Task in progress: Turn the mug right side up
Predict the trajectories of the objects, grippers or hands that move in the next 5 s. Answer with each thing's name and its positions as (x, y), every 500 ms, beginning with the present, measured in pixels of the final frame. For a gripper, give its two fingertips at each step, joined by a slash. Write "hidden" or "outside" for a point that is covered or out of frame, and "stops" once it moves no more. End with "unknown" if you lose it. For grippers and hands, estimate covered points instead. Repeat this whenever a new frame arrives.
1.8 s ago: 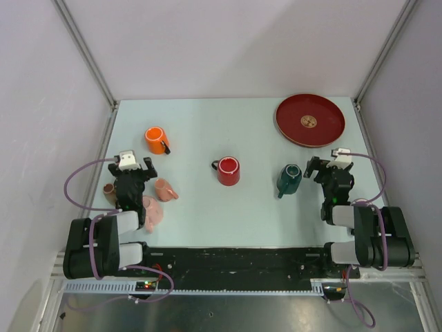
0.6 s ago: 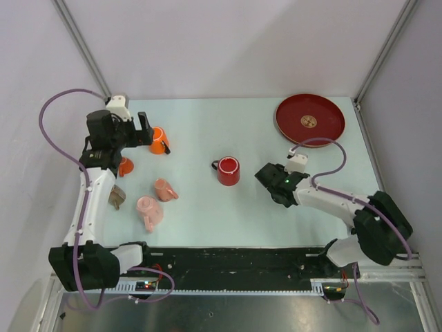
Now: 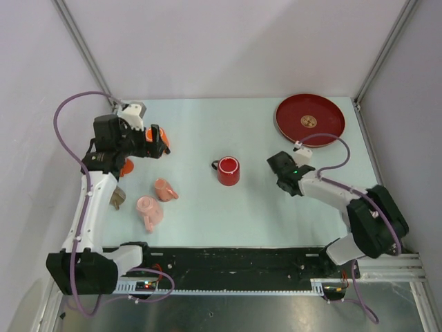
dark green mug: hidden (261, 129) (269, 113) (280, 98) (274, 94) (263, 99) (255, 102) (254, 100) (240, 116) (225, 143) (217, 166)
robot's left gripper: (143, 141)/(165, 145) (181, 107)/(191, 133) (160, 43)/(171, 74) (164, 57)/(174, 86) (230, 67)/(236, 95) (243, 80)/(246, 102) (233, 85)/(236, 107) (242, 85)/(244, 97) (241, 103)/(241, 105) (216, 142)/(217, 143) (206, 161)/(207, 162)
robot's right gripper: (287, 182)/(290, 183) (266, 154)/(267, 155) (266, 120)/(267, 122) (277, 108)/(277, 110) (273, 104)/(273, 106) (256, 114)/(257, 116) (255, 114)/(255, 116) (252, 112)/(253, 114) (260, 115)/(266, 124) (249, 167)/(254, 146) (233, 175)/(232, 158)

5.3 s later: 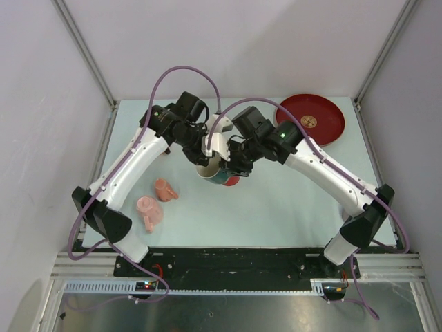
dark green mug: (215, 169) (220, 169) (240, 156) (290, 106) (304, 92) (307, 92) (307, 92) (307, 92) hidden (307, 92) (307, 92)
robot's left gripper: (207, 163)/(208, 164) (202, 157)/(210, 168) (198, 141)/(212, 157) (181, 128)/(198, 143) (171, 113)/(190, 126) (173, 92)/(193, 105) (173, 92)/(193, 104) (181, 116)/(199, 128) (147, 135)/(169, 141) (134, 159)/(158, 164) (132, 160)/(156, 166)
robot's right gripper: (229, 174)/(228, 165) (234, 169)/(234, 165) (253, 161)/(255, 158) (294, 116)/(296, 115) (306, 100)/(308, 100) (308, 101)/(311, 101) (303, 101)/(314, 99) (304, 86)/(324, 84) (223, 126)/(236, 111) (206, 179)/(212, 161) (217, 177)/(221, 162)

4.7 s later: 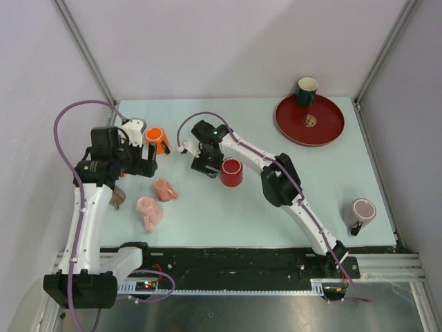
red mug: (231, 172) (233, 173) (233, 165) (221, 128) (199, 119) (191, 124) (190, 134) (185, 161) (183, 169) (185, 170) (188, 172)
robot's left gripper: (132, 160)/(156, 166) (132, 160)/(156, 166) (136, 160)/(158, 166) (157, 143)/(174, 162) (176, 116)/(190, 142) (191, 134)/(192, 136) (192, 143)/(193, 144) (184, 182)/(184, 183) (183, 181)/(183, 181) (184, 186)/(184, 187) (184, 186)/(184, 187)
robot's right gripper: (212, 177)/(217, 162) (221, 176)/(225, 165) (222, 167)/(223, 166) (215, 101)/(217, 99) (191, 95)/(193, 94) (183, 100)/(184, 98) (198, 140)/(202, 116) (215, 162)/(219, 141) (208, 180)/(211, 159) (204, 174)/(207, 153) (196, 173)/(197, 155)

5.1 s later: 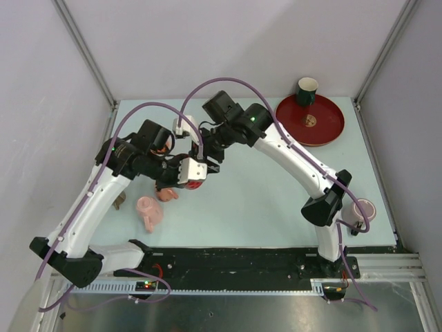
red mug: (189, 172) (190, 172) (235, 134) (281, 96) (286, 99) (288, 103) (289, 105) stops
robot's left gripper: (184, 185)/(184, 186) (184, 180)/(183, 185) (179, 154)/(181, 184) (162, 139)/(178, 164) (156, 132)/(174, 152) (153, 117)/(172, 137) (153, 117)/(171, 137) (152, 116)/(171, 137) (152, 128)/(170, 148) (172, 184)/(173, 206) (175, 182)/(174, 200)
robot's right gripper: (199, 174)/(200, 157) (202, 170)/(202, 167) (233, 156)/(234, 154) (283, 106)/(286, 106) (290, 112)/(292, 112) (291, 111)/(293, 111) (284, 114)/(293, 115) (272, 115)/(282, 117) (266, 116)/(280, 118) (256, 132)/(275, 129) (256, 155)/(275, 151)

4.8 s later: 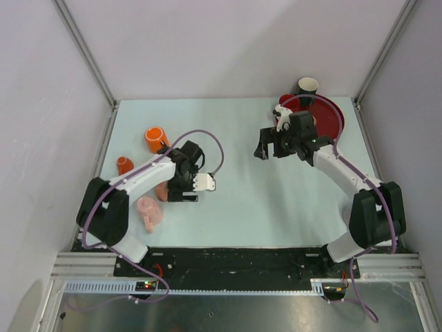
salmon patterned mug: (165, 190) (164, 191) (184, 148) (204, 131) (212, 131) (240, 123) (275, 116) hidden (292, 120) stops
robot's left gripper: (175, 181)/(174, 201) (174, 189)/(172, 197) (193, 154)/(194, 156) (216, 114)/(217, 116) (224, 122)/(224, 123) (205, 106)/(220, 119) (171, 120)/(192, 128) (169, 125)/(189, 134) (168, 126)/(189, 135) (161, 128)/(175, 147) (172, 141)/(166, 159)
robot's right gripper: (255, 154)/(274, 150) (257, 155)/(275, 150) (262, 150)/(280, 145) (239, 148)/(249, 135) (220, 144)/(223, 132) (233, 131)/(234, 131) (279, 127)/(279, 127) (288, 126)/(288, 126) (290, 129)/(291, 127) (287, 123)/(296, 109) (289, 121)/(301, 104)

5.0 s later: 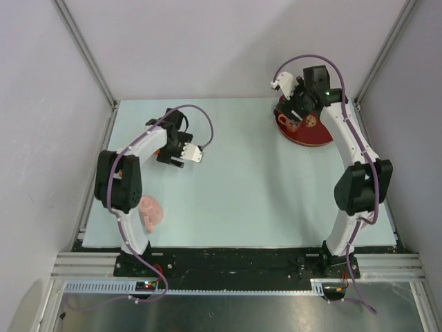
orange mug with black handle: (157, 140) (154, 140) (165, 133) (192, 123) (213, 121) (239, 122) (303, 116) (323, 111) (317, 112) (315, 115) (314, 117)
robot's left gripper: (172, 142)/(166, 161) (167, 142)/(164, 147) (171, 132)/(171, 132) (192, 113)/(192, 113) (213, 104)/(213, 104) (207, 96)/(221, 104) (180, 102)/(198, 110) (173, 112)/(192, 121) (171, 118)/(190, 125) stops
robot's right gripper: (290, 118)/(302, 102) (287, 137)/(298, 120) (283, 136)/(296, 119) (235, 134)/(249, 123) (218, 124)/(224, 120) (231, 131)/(232, 130) (314, 125)/(315, 123) (319, 118)/(319, 116) (311, 119)/(312, 118) (307, 123)/(308, 122) (303, 117)/(309, 111)

